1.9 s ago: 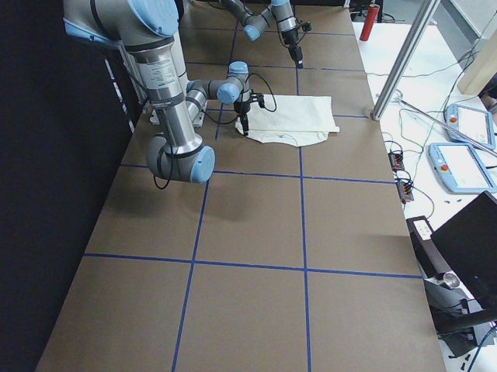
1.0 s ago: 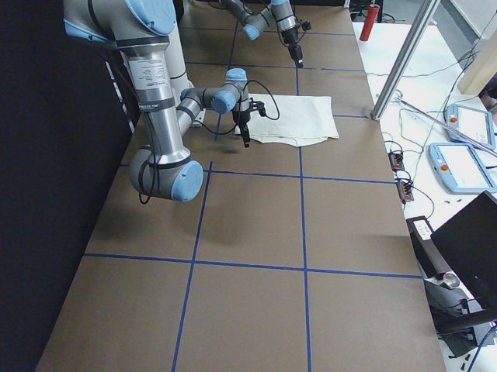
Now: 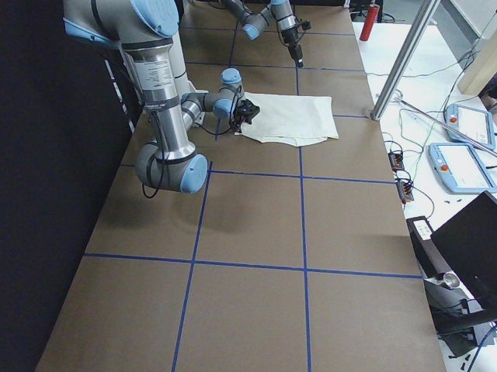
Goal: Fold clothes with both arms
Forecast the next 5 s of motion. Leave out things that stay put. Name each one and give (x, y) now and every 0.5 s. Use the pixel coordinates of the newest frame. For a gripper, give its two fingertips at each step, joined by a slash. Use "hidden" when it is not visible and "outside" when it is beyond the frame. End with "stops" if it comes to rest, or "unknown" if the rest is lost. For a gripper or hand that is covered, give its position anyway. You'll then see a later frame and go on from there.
robot's left gripper: (299, 67)/(302, 68) (299, 68)/(301, 68) (299, 68)/(301, 68) (299, 68)/(301, 68) (299, 68)/(301, 68) (299, 67)/(301, 68) (293, 66)/(296, 66) (263, 83)/(267, 84) (247, 92)/(250, 94) (241, 93)/(245, 96) (239, 96)/(240, 97)
robot's right gripper: (250, 124)/(241, 132) (249, 123)/(240, 131) (246, 125)/(237, 133) (245, 127)/(237, 134) (244, 128)/(238, 133) (241, 130)/(241, 130) (241, 125)/(240, 126) stops

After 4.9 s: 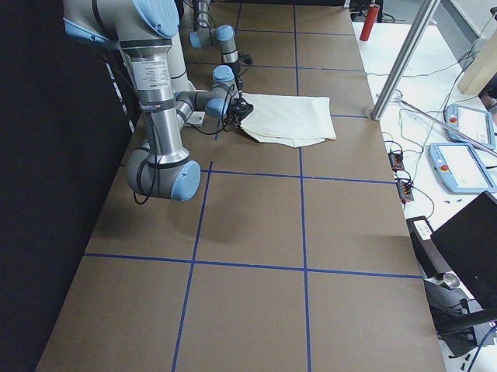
cream white shirt: (284, 119) (279, 117) (271, 115) (263, 112) (269, 114) (274, 114) (277, 114) stops
robot's left gripper: (239, 95)/(241, 97) (239, 93)/(239, 93) (226, 79)/(226, 79) (223, 73)/(223, 73) (255, 71)/(255, 71) (280, 76)/(280, 76) (294, 84)/(294, 84) (301, 80)/(302, 81) (293, 78)/(294, 78) (286, 88)/(286, 88) (278, 91)/(278, 91)
robot's right gripper: (240, 126)/(239, 126) (239, 125)/(239, 125) (227, 116)/(226, 116) (220, 106)/(219, 107) (244, 105)/(244, 105) (271, 115)/(270, 116) (285, 124)/(285, 124) (291, 130)/(290, 130) stops

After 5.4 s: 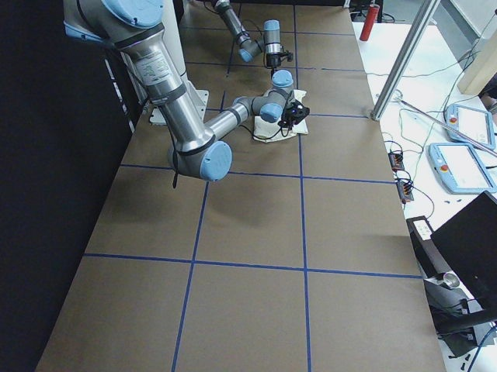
robot's left gripper: (275, 93)/(275, 93) (272, 95)/(272, 95) (262, 93)/(262, 93) (253, 90)/(253, 89) (261, 85)/(261, 85) (270, 92)/(270, 91) (268, 95)/(268, 95) (268, 95)/(268, 95) (268, 94)/(268, 94) (267, 93)/(267, 93) (271, 86)/(271, 86)
robot's right gripper: (292, 128)/(291, 128) (292, 128)/(291, 128) (292, 128)/(291, 128) (292, 128)/(292, 128) (293, 128)/(292, 128) (293, 127)/(292, 128) (294, 127)/(293, 127) (294, 126)/(293, 126) (293, 126)/(293, 126) (294, 126)/(293, 126) (304, 115)/(299, 120)

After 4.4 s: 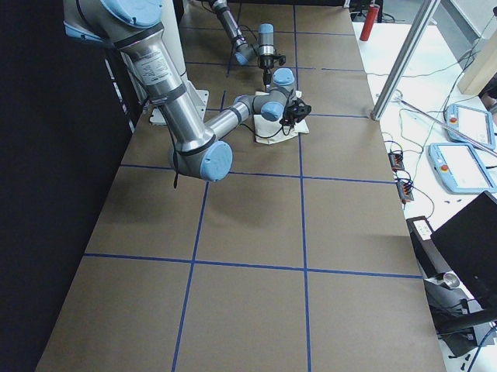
robot's left gripper: (268, 93)/(268, 93) (270, 86)/(270, 86) (276, 88)/(276, 88) (283, 95)/(283, 95) (286, 96)/(286, 96) (290, 87)/(290, 87) (290, 65)/(290, 65) (290, 30)/(290, 30) outside outside outside
robot's right gripper: (294, 126)/(293, 126) (302, 117)/(298, 121) (308, 104)/(296, 116) (302, 103)/(289, 116) (301, 103)/(288, 115) (300, 106)/(287, 118) (303, 122)/(292, 137) (298, 158)/(291, 177) (298, 196)/(298, 220) (280, 209)/(281, 235) (267, 216)/(267, 243)

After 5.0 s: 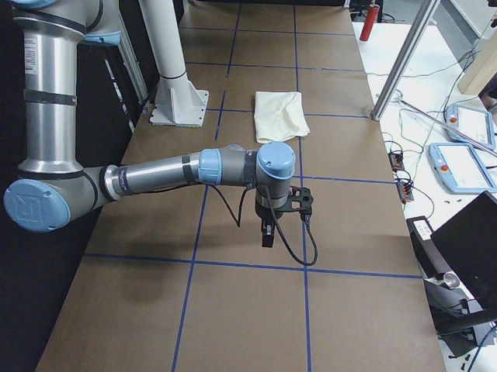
robot's right gripper: (267, 216)/(267, 243) (265, 222)/(264, 249) (264, 226)/(263, 253) (265, 228)/(263, 255) (265, 228)/(263, 255) (264, 229)/(262, 256) (264, 229)/(262, 256) (263, 229)/(261, 256) (267, 225)/(269, 251) (267, 225)/(270, 250) (259, 237)/(267, 263)

